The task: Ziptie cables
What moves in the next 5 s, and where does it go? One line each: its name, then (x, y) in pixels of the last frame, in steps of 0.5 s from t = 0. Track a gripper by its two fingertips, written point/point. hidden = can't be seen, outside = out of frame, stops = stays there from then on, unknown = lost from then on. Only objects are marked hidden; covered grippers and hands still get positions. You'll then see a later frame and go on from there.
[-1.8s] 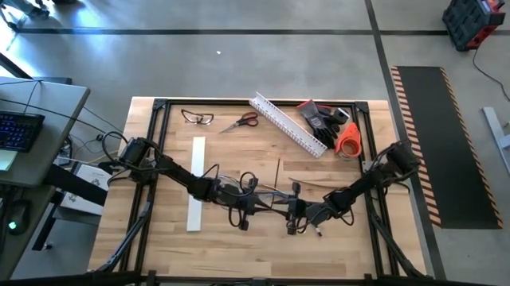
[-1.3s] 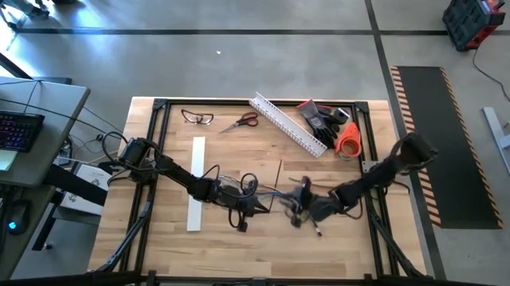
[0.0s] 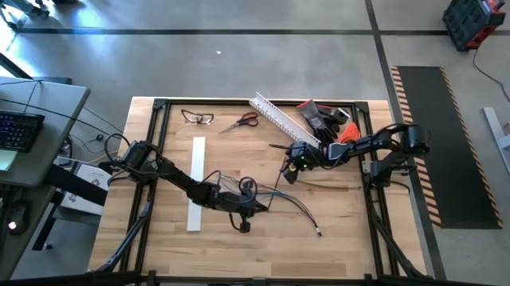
black zip tie: (277, 185) (278, 189) (279, 194) (280, 198) (282, 199) (284, 199) (284, 199) (284, 204) (284, 206) (282, 204) (287, 204)
robot's left gripper: (269, 209)/(269, 209) (269, 209)/(269, 209) (271, 205)/(271, 205) (274, 205)/(274, 205) (279, 208)/(279, 208) (283, 208)/(283, 208) (283, 207)/(283, 209) (283, 205)/(283, 211) (282, 215)/(281, 221) (270, 199)/(271, 205) (269, 200)/(270, 205)
robot's right gripper: (280, 170)/(285, 162) (275, 169)/(277, 165) (273, 173)/(273, 173) (272, 176)/(272, 176) (272, 178)/(272, 178) (272, 178)/(272, 178) (272, 178)/(272, 178) (271, 178)/(271, 178) (272, 177)/(272, 177) (277, 174)/(277, 174) (279, 182)/(281, 174)

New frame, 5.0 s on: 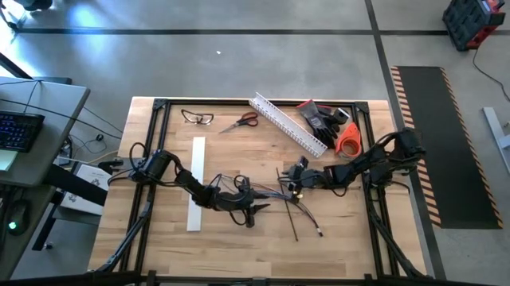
black zip tie: (287, 204) (286, 204) (285, 203) (284, 197) (291, 191) (295, 189) stops
robot's left gripper: (269, 200)/(270, 205) (269, 200)/(270, 206) (270, 200)/(270, 206) (272, 201)/(273, 207) (275, 205)/(275, 211) (284, 204)/(284, 210) (289, 206)/(289, 208) (291, 214)/(291, 214) stops
robot's right gripper: (279, 182)/(281, 174) (301, 224)/(292, 213) (293, 234)/(287, 230) (284, 232)/(283, 232) (280, 213)/(280, 213) (281, 208)/(281, 208) (282, 211)/(282, 211) (285, 211)/(285, 207) (290, 209)/(290, 204) (283, 211)/(283, 211) (289, 209)/(289, 209)

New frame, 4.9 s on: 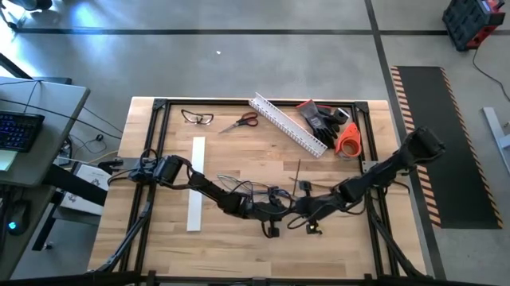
black zip tie: (294, 188) (295, 188) (293, 186) (285, 186) (280, 187) (281, 189) (281, 188) (281, 189) (284, 192) (290, 195) (292, 195)
robot's left gripper: (293, 211)/(293, 211) (293, 212)/(293, 212) (292, 212)/(292, 212) (289, 213)/(289, 213) (288, 215)/(288, 215) (285, 216)/(285, 216) (284, 217)/(284, 217) (284, 218)/(284, 218) (284, 217)/(284, 217) (289, 213)/(289, 213) (292, 208)/(292, 208)
robot's right gripper: (290, 211)/(290, 211) (283, 214)/(283, 214) (289, 217)/(289, 217) (292, 214)/(292, 214) (291, 186)/(293, 180) (286, 170)/(290, 161) (280, 162)/(284, 155) (278, 171)/(280, 166) (278, 175)/(278, 175) (289, 179)/(289, 179) (295, 183)/(295, 183)

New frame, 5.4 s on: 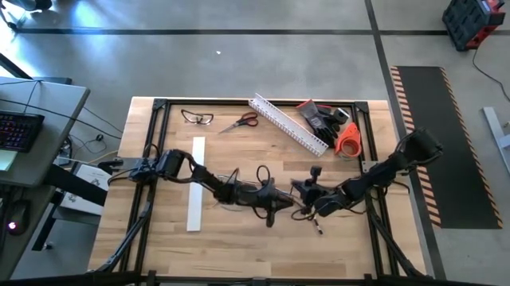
robot's right gripper: (291, 183)/(291, 183) (286, 184)/(286, 184) (286, 183)/(286, 183) (283, 184)/(283, 184) (284, 185)/(284, 185) (283, 187)/(283, 187) (283, 188)/(283, 188) (282, 189)/(282, 189) (282, 190)/(282, 190) (282, 195)/(282, 195) (281, 200)/(281, 200)

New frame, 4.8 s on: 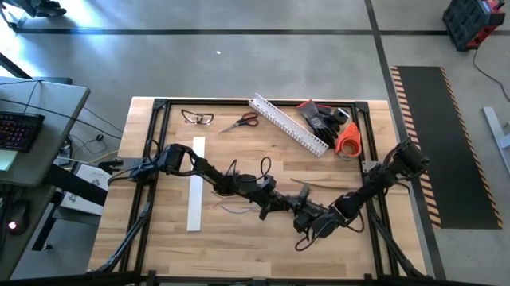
black zip tie: (290, 202) (290, 202) (293, 200) (295, 200) (297, 200) (299, 199) (301, 198) (301, 199) (301, 201) (301, 203) (303, 206)
robot's left gripper: (289, 208)/(289, 208) (289, 210)/(289, 210) (289, 211)/(289, 211) (293, 207)/(293, 207) (305, 210)/(305, 210) (304, 204)/(304, 204) (304, 204)/(304, 204) (304, 207)/(304, 207) (296, 211)/(294, 219) (297, 205)/(296, 209) (297, 201)/(297, 201)
robot's right gripper: (281, 200)/(281, 200) (283, 201)/(283, 200) (295, 205)/(294, 194) (304, 203)/(307, 193) (309, 221)/(312, 211) (303, 215)/(308, 207) (300, 207)/(305, 200) (302, 207)/(302, 207) (305, 207)/(305, 207) (305, 211)/(305, 211) (311, 223)/(311, 223)

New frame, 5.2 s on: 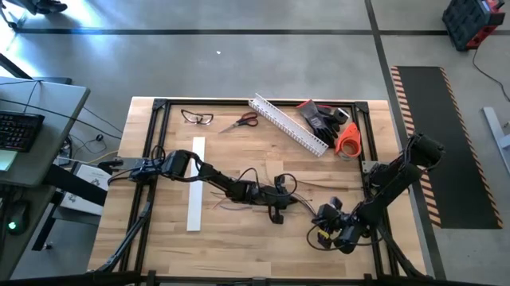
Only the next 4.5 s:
black zip tie: (303, 206) (291, 201) (279, 197) (274, 195) (274, 197) (280, 199) (298, 201) (300, 195) stops
robot's left gripper: (297, 201)/(297, 201) (298, 207)/(298, 207) (279, 208)/(279, 208) (278, 214)/(278, 214) (278, 214)/(278, 214) (285, 216)/(285, 216) (300, 219)/(300, 219) (301, 215)/(301, 215) stops
robot's right gripper: (312, 222)/(312, 222) (312, 211)/(316, 204) (299, 209)/(302, 199) (281, 180)/(283, 175) (274, 180)/(274, 180) (287, 183)/(287, 183) (304, 180)/(304, 180) (303, 172)/(303, 172) (305, 204)/(306, 199) (307, 219)/(307, 213)

